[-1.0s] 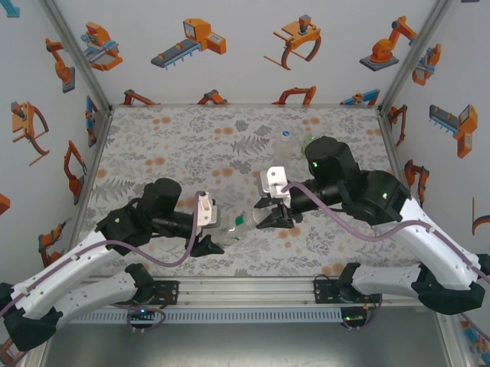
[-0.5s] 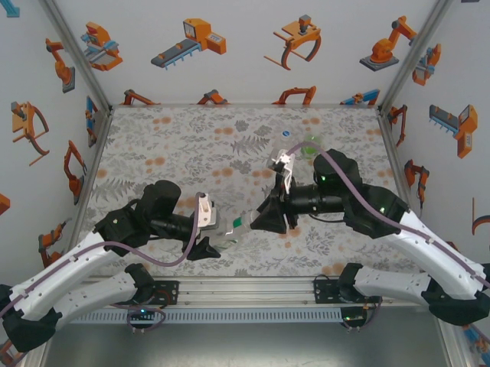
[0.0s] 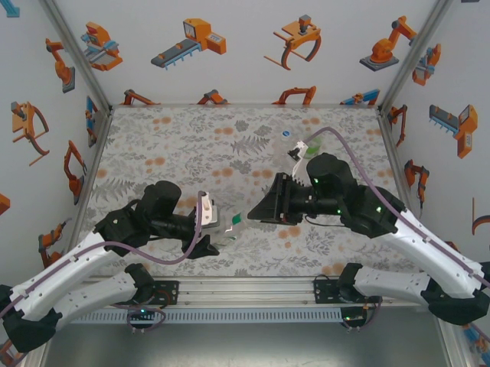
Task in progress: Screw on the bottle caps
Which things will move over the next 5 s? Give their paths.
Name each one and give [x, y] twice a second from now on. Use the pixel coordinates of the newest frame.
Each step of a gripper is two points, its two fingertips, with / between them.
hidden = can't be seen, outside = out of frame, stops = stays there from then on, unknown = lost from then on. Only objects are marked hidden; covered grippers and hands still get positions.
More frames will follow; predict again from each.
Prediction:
clear bottle with white cap: [232, 224] [232, 222] [246, 200] [261, 177] [261, 162] [252, 151] [248, 148] stops
robot's left gripper: [225, 228]/[225, 246] [223, 225]/[224, 244] [222, 219]/[223, 244] [217, 220]/[220, 245] [213, 219]/[217, 244] [209, 218]/[214, 243] [209, 218]/[214, 243] [207, 211]/[215, 242] [193, 189]/[214, 212] [152, 183]/[180, 191] [142, 183]/[169, 184]
robot's right gripper: [254, 199]/[261, 202] [253, 196]/[262, 201] [263, 178]/[275, 180] [272, 148]/[283, 148] [249, 121]/[260, 119] [245, 121]/[255, 119] [244, 121]/[257, 119] [246, 115]/[263, 111] [278, 122]/[309, 117] [323, 168]/[352, 168] [337, 186]/[364, 191]

